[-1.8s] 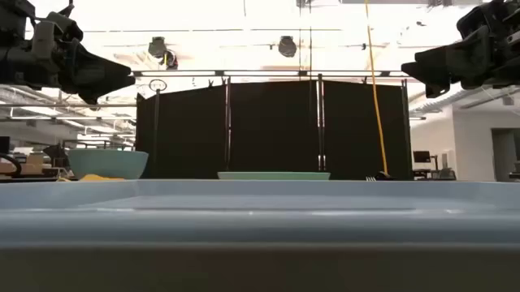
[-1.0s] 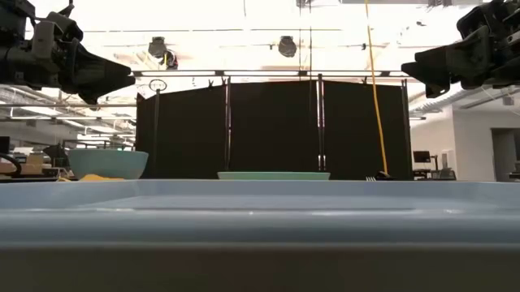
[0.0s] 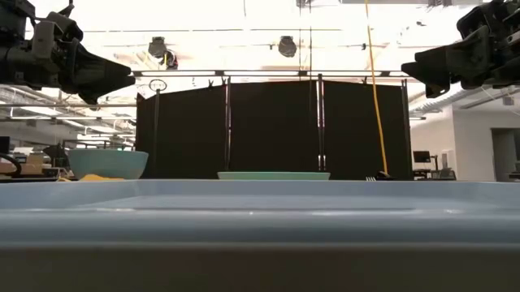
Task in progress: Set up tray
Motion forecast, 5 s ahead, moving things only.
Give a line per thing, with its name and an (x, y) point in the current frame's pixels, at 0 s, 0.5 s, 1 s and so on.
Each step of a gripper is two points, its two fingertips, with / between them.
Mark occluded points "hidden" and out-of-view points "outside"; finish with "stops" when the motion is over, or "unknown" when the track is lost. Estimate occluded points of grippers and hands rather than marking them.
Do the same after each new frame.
robot's left gripper: (136, 80)/(131, 71) (136, 80)/(131, 71) (136, 80)/(131, 71) (136, 80)/(131, 71) (136, 76)/(132, 67) (135, 57)/(131, 46) (136, 67)/(132, 56) (136, 69)/(132, 58) (136, 74)/(133, 64) (136, 75)/(133, 66) (137, 78)/(134, 69)
robot's right gripper: (414, 75)/(402, 82) (414, 75)/(402, 82) (414, 75)/(402, 82) (414, 75)/(402, 82) (414, 75)/(402, 82) (414, 68)/(402, 75) (414, 59)/(402, 69) (422, 2)/(408, 23) outside outside outside

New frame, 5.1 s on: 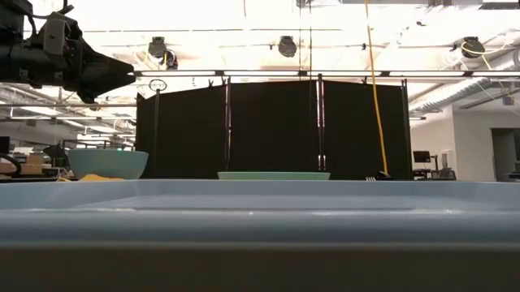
pink cup: hidden hidden hidden hidden hidden (444, 78) (442, 115) (441, 141) (436, 148) (431, 152) (431, 152)
robot's right gripper: outside outside outside outside outside (454, 75)/(454, 75) (432, 112)/(432, 112) (429, 133)/(429, 133) (430, 139)/(430, 139) (424, 138)/(422, 139) (425, 137)/(422, 139)

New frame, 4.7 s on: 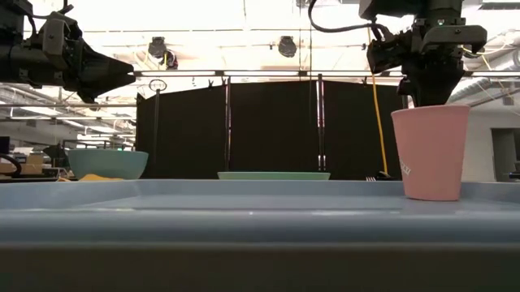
robot's right gripper: (424, 138)/(422, 139) (430, 135)/(426, 139) (429, 135)/(425, 139) (424, 133)/(419, 139) (324, 58)/(326, 67) (304, 96)/(311, 101) (312, 138)/(318, 137) (316, 163)/(322, 163) (320, 172)/(326, 172) (320, 173)/(327, 173) (316, 180)/(323, 182)

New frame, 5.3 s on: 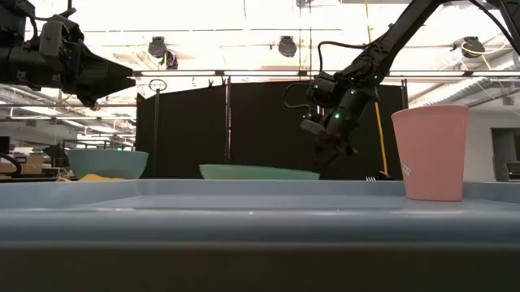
pink cup: (431, 152) (431, 152) (431, 152) (431, 152) (431, 152) (432, 152) (445, 150) stops
green plate: (259, 175) (275, 178) (276, 175) (276, 177) (276, 178) (276, 174) (268, 147) (284, 39) (362, 12) (360, 97) (358, 182)
blue tray: (260, 211) (260, 211) (260, 211) (260, 211) (260, 211) (260, 213) (260, 228) stops
robot's right gripper: (313, 178)/(314, 178) (301, 169)/(302, 169) (308, 174)/(315, 178) (305, 157)/(312, 161) (317, 172)/(324, 174) (319, 185)/(322, 186) (300, 157)/(300, 157) (291, 92)/(291, 92) (310, 92)/(310, 92) (315, 165)/(315, 165) (314, 188)/(314, 189)

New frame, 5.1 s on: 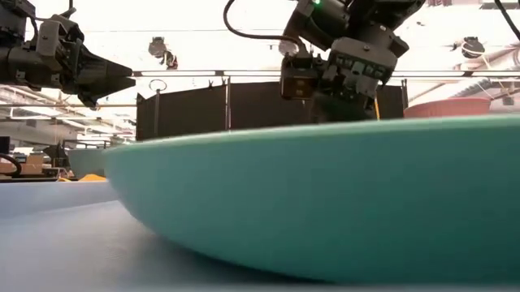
green plate: (357, 199) (357, 191) (357, 191) (357, 191) (357, 191) (357, 191) (372, 190) (398, 193) (403, 193) (408, 194) (408, 194)
robot's left gripper: (136, 82)/(133, 73) (136, 83)/(133, 73) (136, 83)/(133, 74) (136, 82)/(133, 73) (136, 81)/(133, 71) (136, 81)/(133, 71) (136, 81)/(133, 71) (136, 82)/(133, 72) (136, 82)/(133, 72) (136, 80)/(133, 70) (133, 99)/(136, 88)
robot's right gripper: (307, 182)/(307, 184) (287, 168)/(286, 173) (275, 112)/(272, 123) (374, 141)/(374, 141) (469, 174)/(469, 174) (515, 186)/(515, 186) outside outside outside (385, 75)/(385, 76) (268, 4)/(268, 11)

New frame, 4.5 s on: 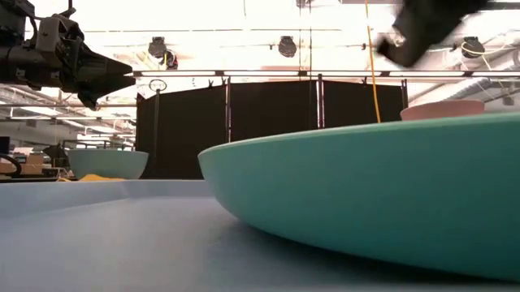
light blue bowl: (107, 165) (107, 165) (107, 165) (107, 165) (107, 165) (107, 165) (107, 165) (107, 165) (107, 165) (110, 165) (149, 104)
robot's left gripper: (136, 80)/(133, 70) (133, 99)/(136, 88) (105, 104)/(118, 101) (87, 123)/(102, 123) (93, 138)/(108, 136) (81, 156)/(96, 156) (79, 143)/(94, 143) (70, 152)/(85, 154) (75, 162)/(88, 163) (82, 160)/(82, 160) (126, 116)/(126, 115)
robot's right gripper: (385, 75)/(385, 76) (268, 4)/(268, 11) (271, 47)/(272, 48) (328, 39)/(330, 43) (378, 53)/(377, 59) (383, 53)/(381, 61) (380, 59)/(379, 67) stops

